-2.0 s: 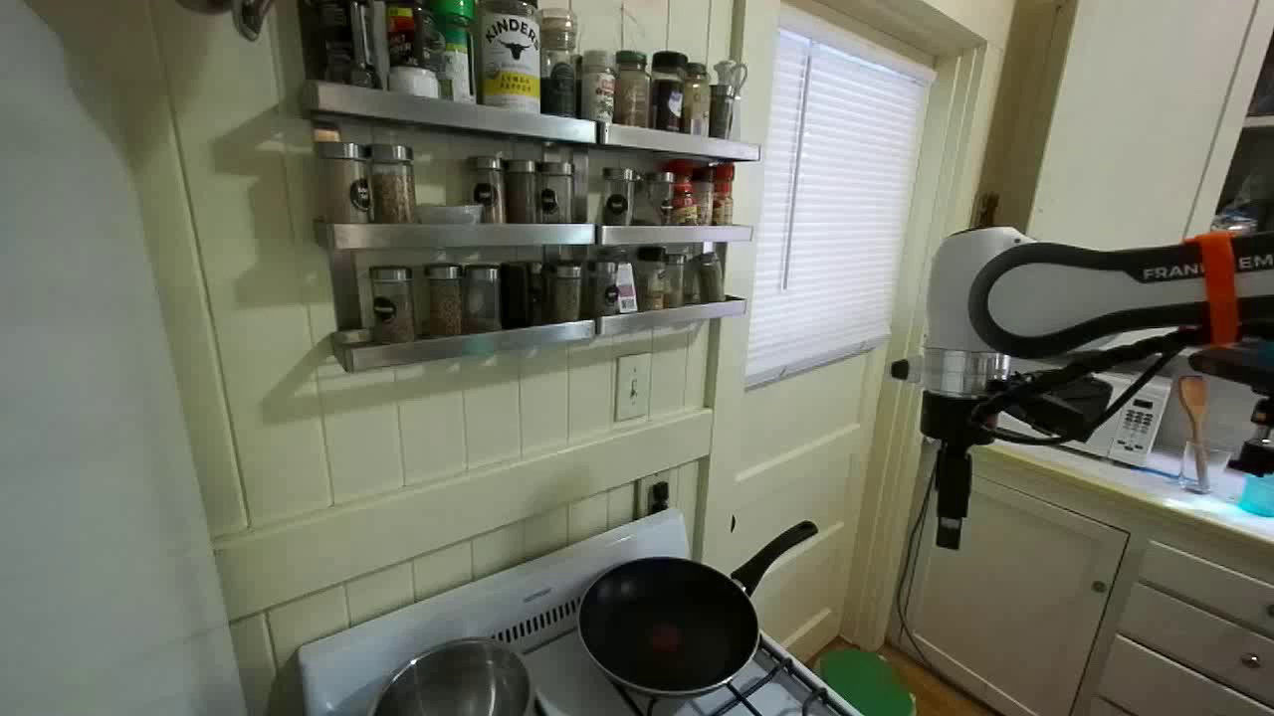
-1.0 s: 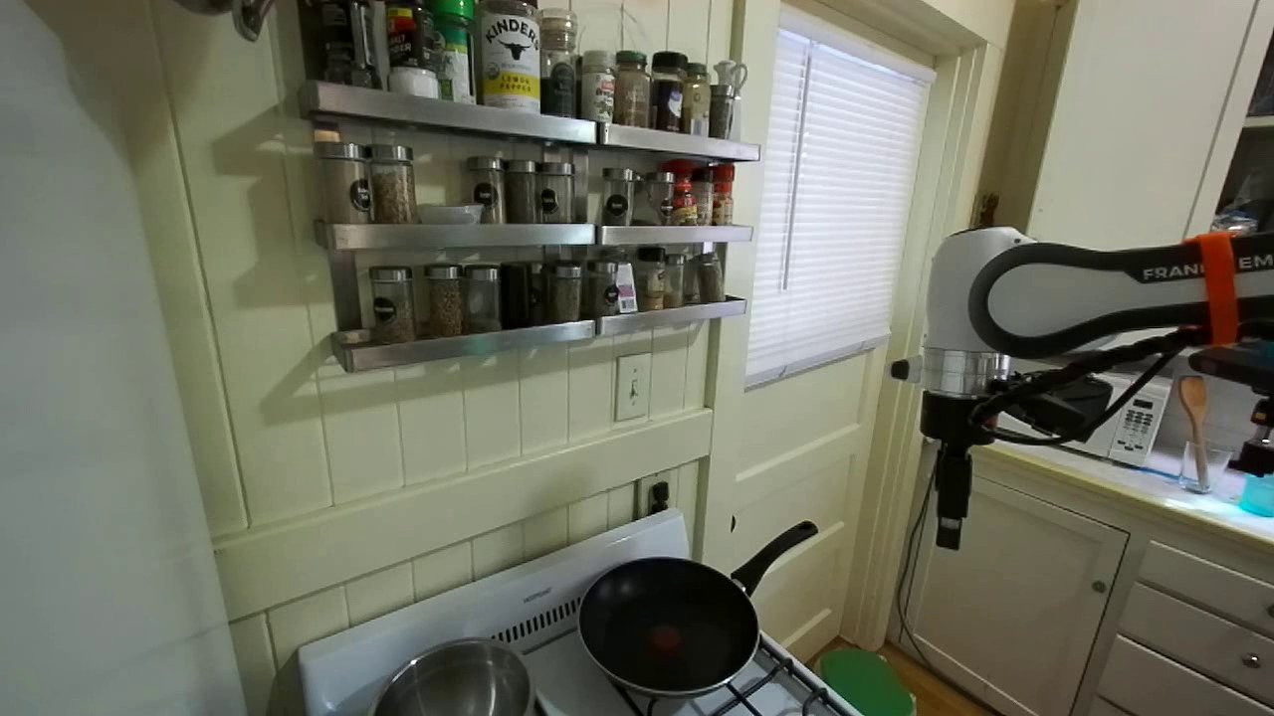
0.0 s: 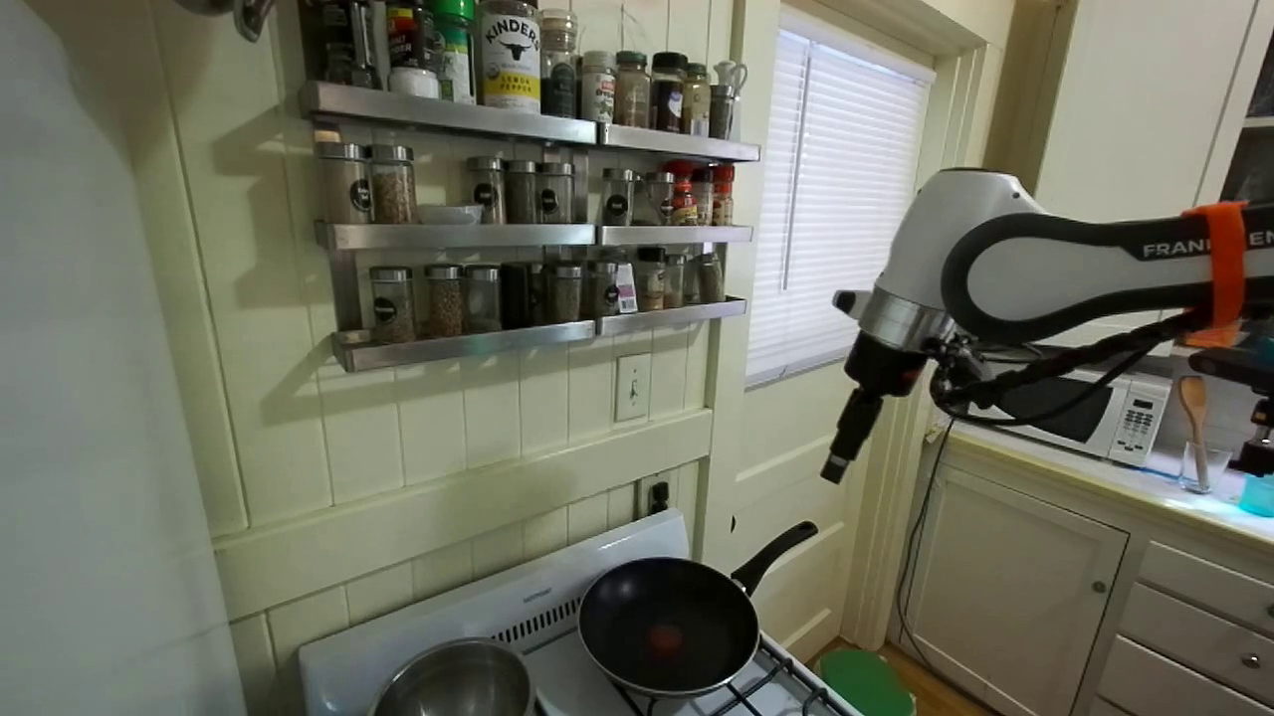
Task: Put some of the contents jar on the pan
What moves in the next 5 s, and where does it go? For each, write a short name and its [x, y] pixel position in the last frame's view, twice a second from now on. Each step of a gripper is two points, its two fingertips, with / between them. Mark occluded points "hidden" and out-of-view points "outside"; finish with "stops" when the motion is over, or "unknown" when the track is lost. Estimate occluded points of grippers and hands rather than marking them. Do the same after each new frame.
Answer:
gripper: [840, 449]/[829, 478] [753, 331]/[721, 345] [721, 280]/[683, 286] [719, 247]/[679, 248] [693, 200]/[650, 194] [670, 206]/[629, 201] [658, 211]/[635, 209] [657, 212]/[629, 210] [655, 213]/[627, 211] [652, 219]/[627, 216] [646, 227]/[625, 225]

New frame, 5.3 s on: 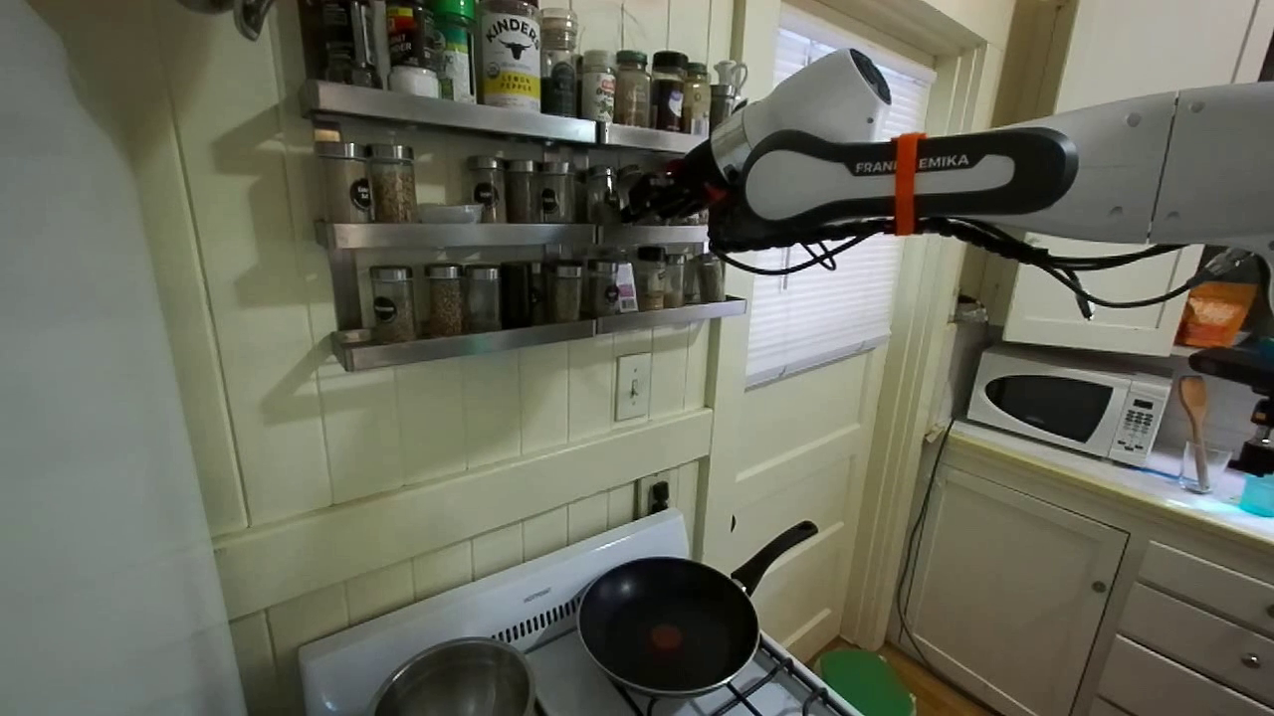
glass spice jar with silver lid: [633, 201] [635, 195] [636, 193] [641, 192] [660, 188] [677, 193] [682, 224] [694, 337] [715, 435] [734, 493] [750, 512]
gripper: [647, 221]/[626, 219] [653, 206]/[632, 204] [659, 201]/[637, 200] [665, 203]/[644, 204] [680, 210]/[659, 211] [689, 219]/[669, 217] [685, 242]/[667, 240] [698, 351]/[681, 354] [717, 466]/[702, 474] [756, 520]/[741, 532] [773, 530]/[753, 544]

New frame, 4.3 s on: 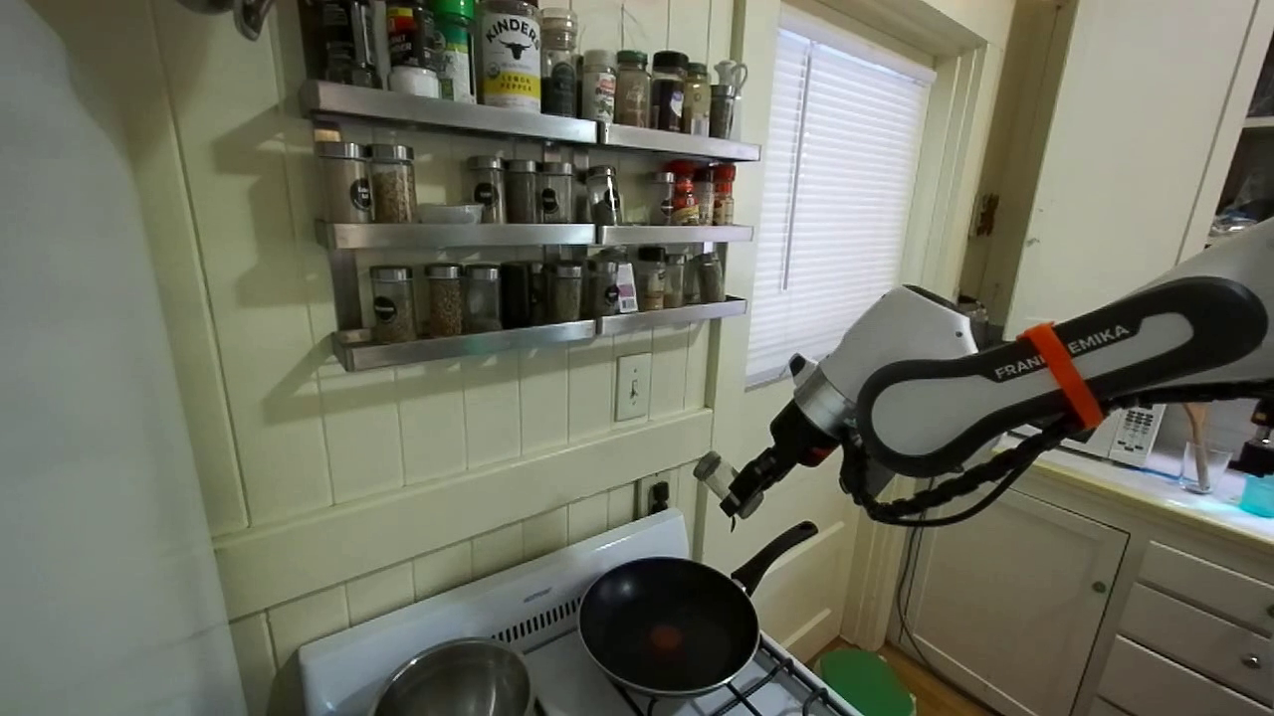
glass spice jar with silver lid: [727, 483] [742, 503] [758, 523] [742, 515] [739, 517] [743, 520] [731, 503] [711, 477] [695, 397] [664, 317] [655, 251]
gripper: [741, 501]/[725, 511] [763, 529]/[746, 543] [786, 529]/[764, 544] [757, 519]/[732, 531] [765, 524]/[740, 538] [773, 530]/[746, 542] [774, 526]/[748, 540] [738, 493]/[714, 506] [720, 413]/[696, 423] [682, 333]/[659, 339] [657, 275]/[635, 278]

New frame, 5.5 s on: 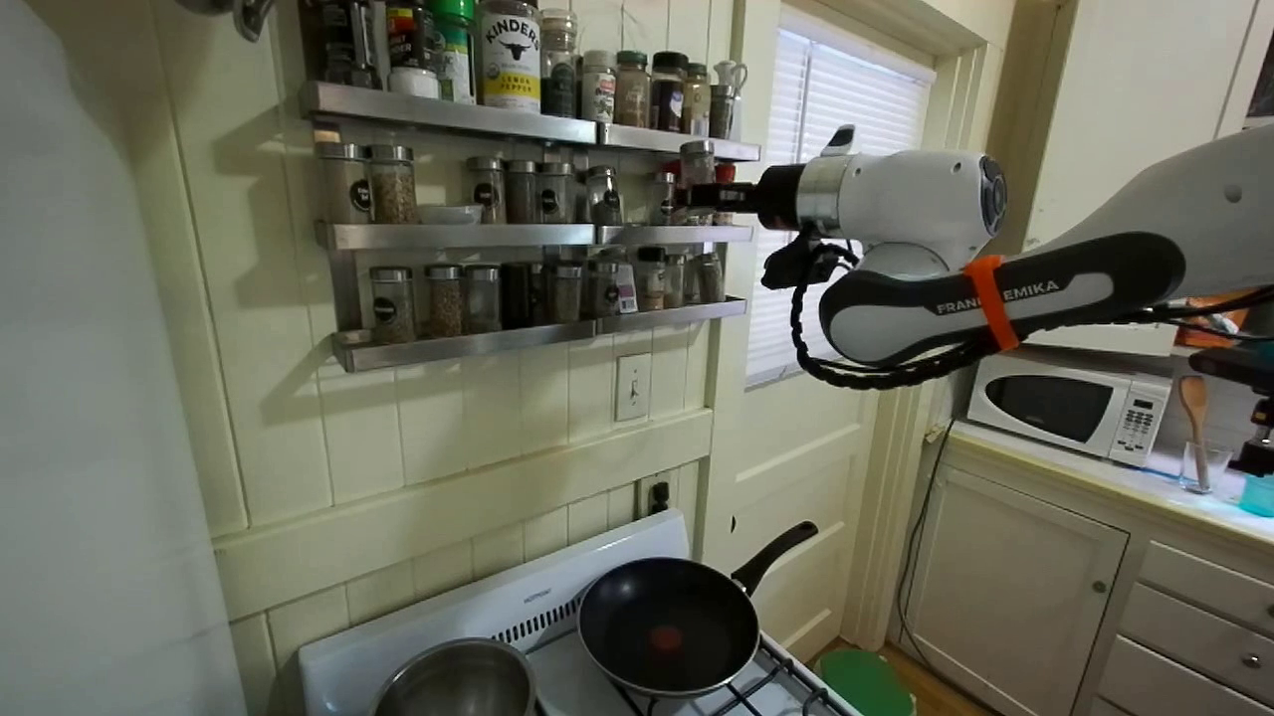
glass spice jar with silver lid: [699, 183] [675, 209] [677, 205] [671, 201] [665, 197] [657, 191] [655, 193] [651, 197] stops
gripper: [698, 201]/[677, 200] [674, 227]/[654, 227] [677, 224]/[656, 223] [674, 207]/[654, 202] [661, 214]/[641, 212] [654, 203]/[633, 202] [652, 206]/[631, 207] [649, 209]/[627, 210] [652, 210]/[622, 212] [646, 208]/[618, 210] [658, 208]/[617, 210]

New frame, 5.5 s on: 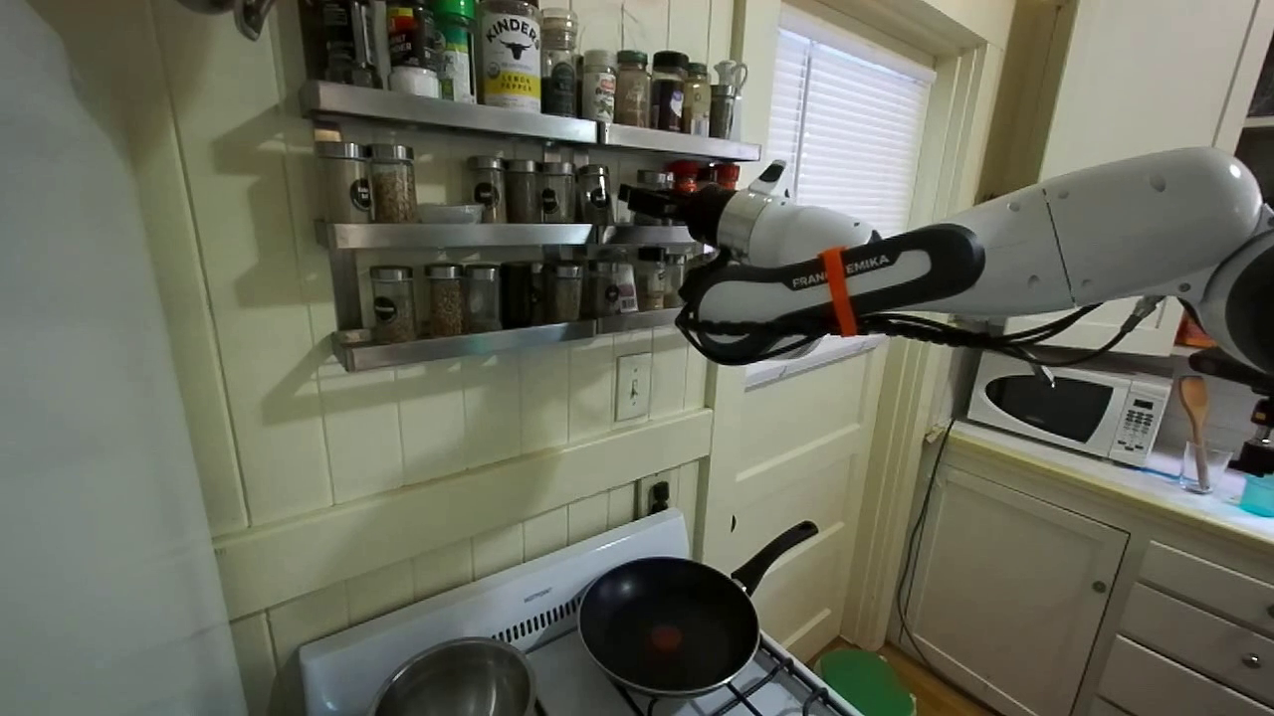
gripper: [663, 194]/[621, 192] [684, 181]/[645, 177] [680, 191]/[665, 189] [669, 198]/[668, 198] [663, 204]/[663, 204] [659, 204]/[659, 204] [650, 208]/[649, 207] [645, 209]/[644, 209] [652, 200]/[651, 200] [678, 198]/[678, 198] [726, 220]/[707, 219]

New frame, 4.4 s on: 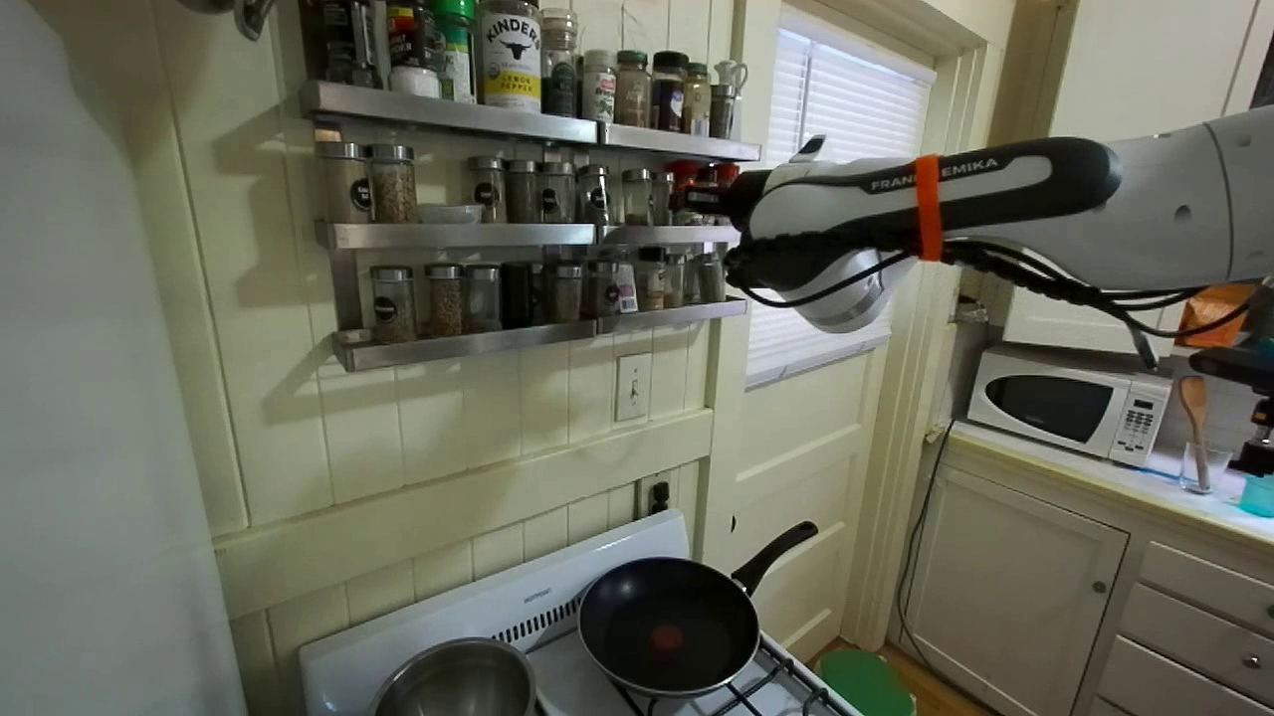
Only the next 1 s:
gripper: [672, 202]/[671, 202] [713, 213]/[700, 211] [781, 248]/[747, 249]

